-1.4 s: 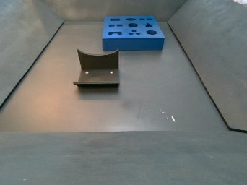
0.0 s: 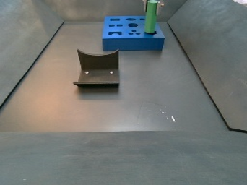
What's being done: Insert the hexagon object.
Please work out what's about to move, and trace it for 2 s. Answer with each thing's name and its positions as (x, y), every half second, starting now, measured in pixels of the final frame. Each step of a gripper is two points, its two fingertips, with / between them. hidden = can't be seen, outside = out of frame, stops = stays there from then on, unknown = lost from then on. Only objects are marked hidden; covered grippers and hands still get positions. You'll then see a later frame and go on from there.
green hexagonal peg: (151, 17) (153, 19) (154, 23) (153, 28) (153, 31)
robot gripper: (146, 12)/(157, 14) (147, 14)/(159, 16) (148, 19)/(161, 21) (148, 24)/(160, 27) (147, 27)/(159, 30)

